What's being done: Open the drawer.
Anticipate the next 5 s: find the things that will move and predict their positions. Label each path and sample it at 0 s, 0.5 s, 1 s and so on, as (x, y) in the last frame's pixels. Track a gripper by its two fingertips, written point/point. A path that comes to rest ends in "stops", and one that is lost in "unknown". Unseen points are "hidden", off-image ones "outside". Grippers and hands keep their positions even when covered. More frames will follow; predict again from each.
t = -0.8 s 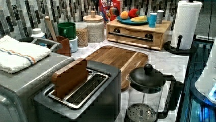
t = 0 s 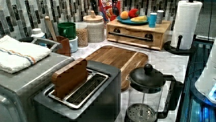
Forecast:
wooden drawer with black handle: (134, 37) (134, 37) (134, 37) (134, 37) (134, 37) (134, 37) (134, 37) (134, 37) (134, 37) (133, 38) (131, 41)
black robot gripper: (94, 9)/(105, 3) (104, 14)/(114, 9) (114, 19)/(122, 14) (117, 24)/(124, 19) (116, 29)/(123, 23) (118, 36)/(125, 29) (121, 43)/(128, 36) (120, 42)/(128, 36) (120, 42)/(128, 36) (115, 42)/(125, 37) (106, 48)/(117, 43)

